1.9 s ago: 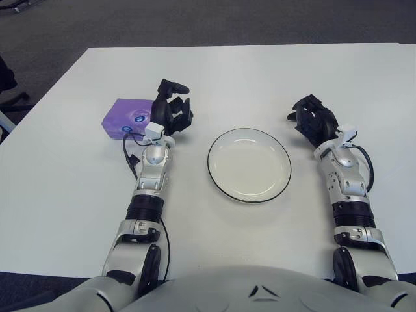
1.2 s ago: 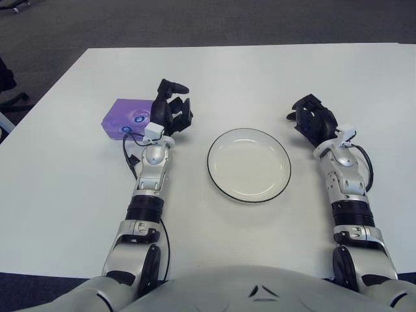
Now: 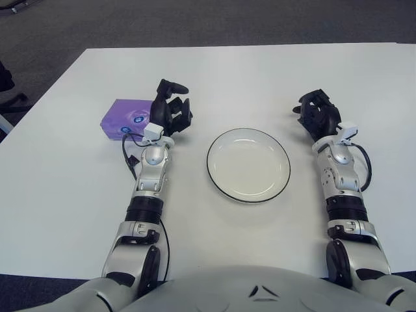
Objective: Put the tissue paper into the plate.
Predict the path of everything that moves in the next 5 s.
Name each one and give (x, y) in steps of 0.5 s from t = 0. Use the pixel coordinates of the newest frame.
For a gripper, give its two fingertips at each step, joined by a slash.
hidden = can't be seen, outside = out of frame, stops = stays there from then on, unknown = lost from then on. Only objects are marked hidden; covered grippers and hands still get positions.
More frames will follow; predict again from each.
left gripper: (188, 99)/(188, 90) (187, 99)/(188, 91) (187, 99)/(188, 91) (185, 99)/(187, 92) (183, 98)/(184, 88) (182, 99)/(181, 85) (181, 109)/(177, 88) (185, 130)/(174, 105) (166, 129)/(159, 95) (147, 129)/(145, 86) (147, 130)/(146, 87)
right gripper: (304, 101)/(299, 101) (312, 96)/(309, 94) (313, 95)/(309, 93) (311, 95)/(307, 93) (309, 95)/(305, 93) (306, 95)/(303, 93) (304, 96)/(300, 94) (304, 96)/(300, 94) (304, 97)/(300, 96) stops

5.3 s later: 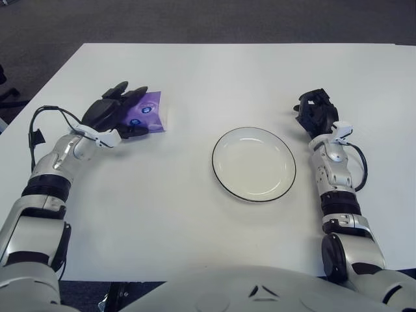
purple tissue pack: (136, 114) (147, 108) (150, 107) (153, 108) (178, 96) (203, 83) (235, 103) (262, 123) (268, 141) (262, 155) (259, 159)
left gripper: (148, 131)/(147, 88) (158, 121)/(157, 83) (161, 122)/(161, 84) (165, 124)/(165, 91) (186, 117)/(191, 78) (207, 110)/(216, 66) (231, 130)/(251, 87) (251, 150)/(280, 108) (253, 167)/(286, 129) (244, 175)/(286, 141) (241, 176)/(291, 139)

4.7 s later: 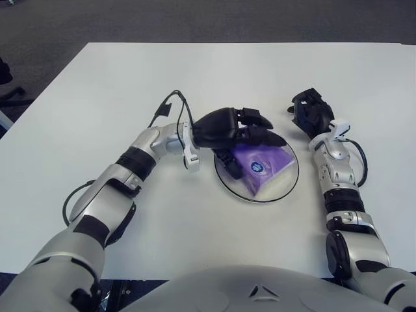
left gripper: (239, 177)/(286, 144) (242, 175)/(295, 135) (239, 170)/(291, 121) (228, 154)/(267, 95) (204, 127)/(224, 69) (180, 113)/(187, 60) (167, 104)/(170, 66) (161, 96)/(166, 79) (163, 95)/(167, 88) (169, 98)/(171, 95) (171, 99)/(172, 96)

